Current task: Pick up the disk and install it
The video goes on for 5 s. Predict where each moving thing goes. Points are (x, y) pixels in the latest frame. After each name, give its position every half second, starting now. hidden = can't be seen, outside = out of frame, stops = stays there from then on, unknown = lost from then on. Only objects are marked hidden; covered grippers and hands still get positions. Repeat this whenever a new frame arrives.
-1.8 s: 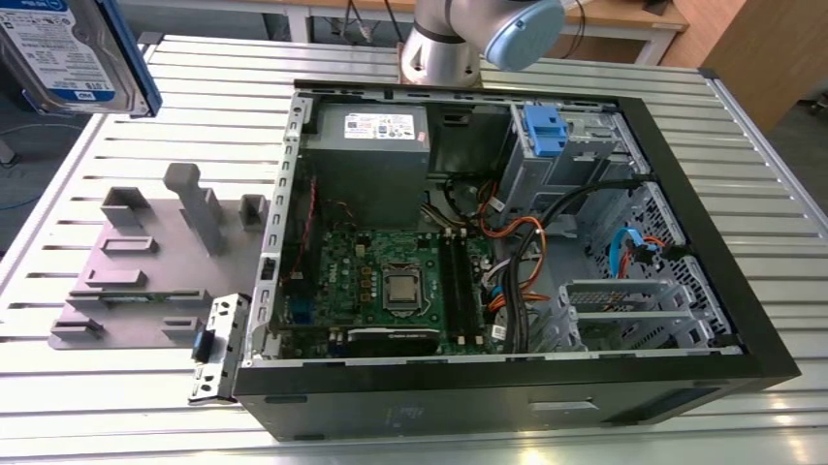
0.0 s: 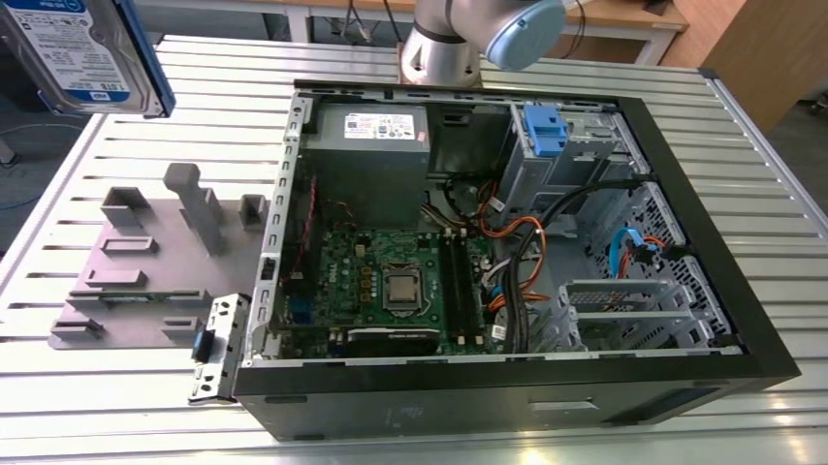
hard disk in blue caddy: (81, 52) (83, 52) (85, 52) (86, 52) (88, 52) (91, 52) (93, 52) (95, 52) (98, 52) (103, 53) (112, 53)

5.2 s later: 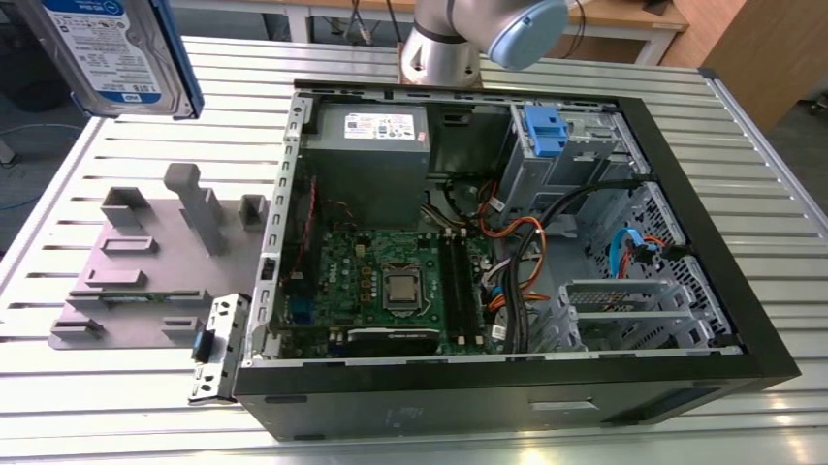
hard disk in blue caddy: (115, 53) (118, 53) (122, 53) (127, 53) (132, 53) (137, 53) stops

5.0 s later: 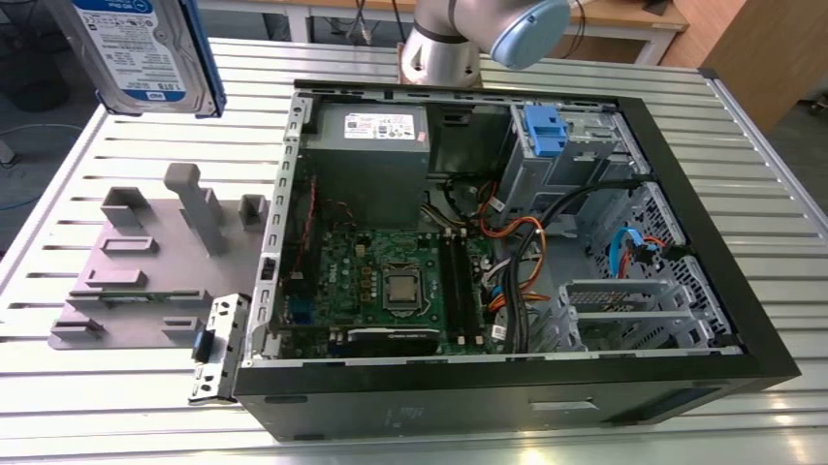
hard disk in blue caddy: (141, 50) (143, 50) (145, 50) (146, 50) (146, 50) (147, 50) (149, 50) (151, 50) (155, 51) (159, 52) (163, 52)

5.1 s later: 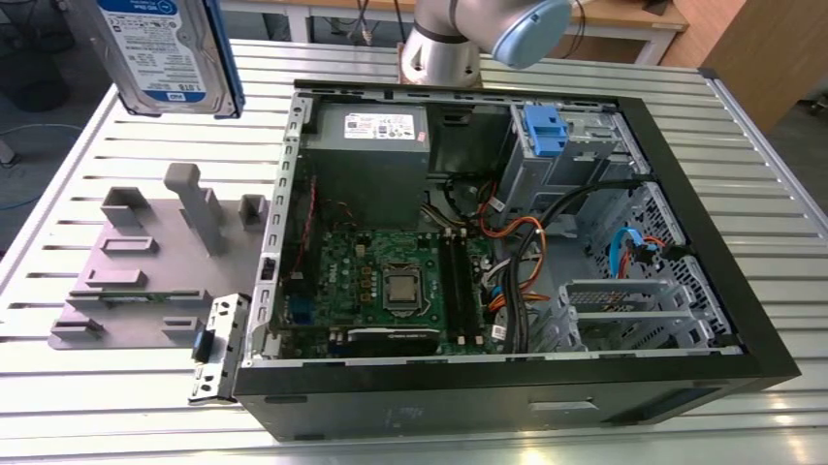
hard disk in blue caddy: (164, 52) (167, 52) (170, 52) (173, 52) (174, 52) (174, 52) (175, 52) stops

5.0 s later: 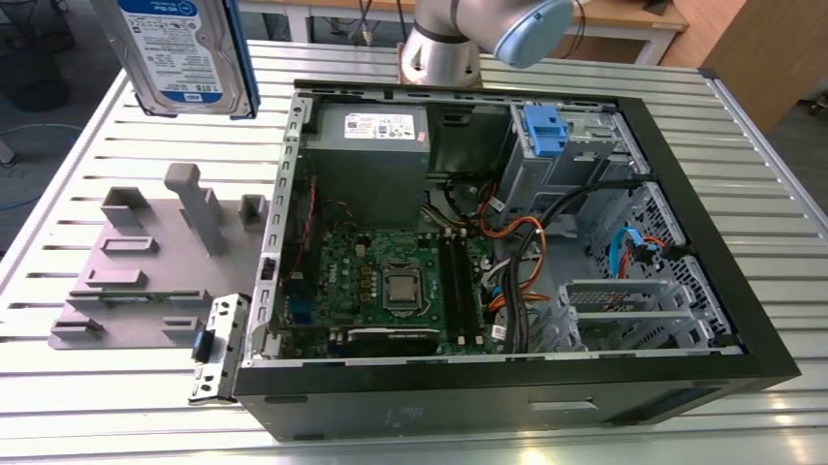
hard disk in blue caddy: (181, 52) (183, 52) (190, 52) (201, 53) (213, 53) (225, 53) (231, 53) (236, 53) (244, 54) (257, 54) (271, 55)

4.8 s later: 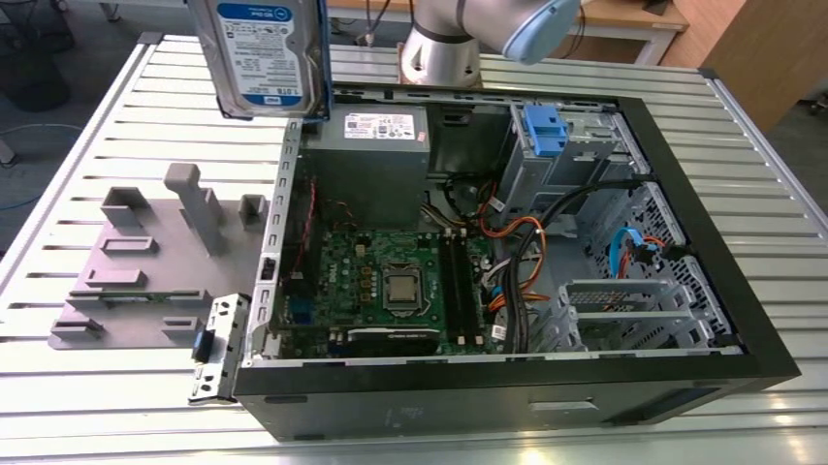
hard disk in blue caddy: (265, 54) (279, 55) (292, 56) (305, 56) (318, 57) (326, 57) (328, 57) (329, 57) (333, 57) (341, 57) (350, 57)

